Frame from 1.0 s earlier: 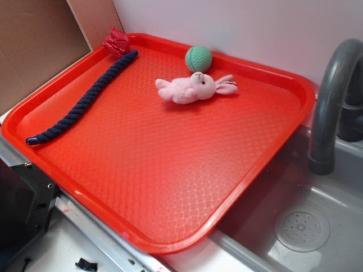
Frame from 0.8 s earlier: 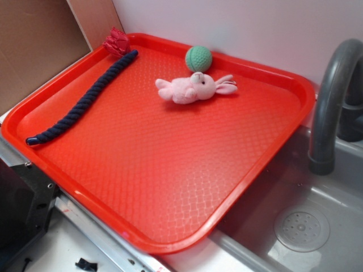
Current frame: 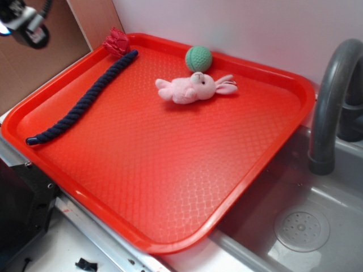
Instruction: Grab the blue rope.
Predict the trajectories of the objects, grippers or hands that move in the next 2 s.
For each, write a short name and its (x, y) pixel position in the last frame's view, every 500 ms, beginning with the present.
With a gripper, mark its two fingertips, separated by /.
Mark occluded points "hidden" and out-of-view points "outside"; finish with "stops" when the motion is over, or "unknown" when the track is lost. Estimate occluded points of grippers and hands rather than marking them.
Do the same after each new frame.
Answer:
robot's right gripper: (13, 30)/(42, 38) (41, 53)/(72, 60) (74, 86)/(101, 92) (89, 94)/(115, 101) (97, 96)/(110, 99)

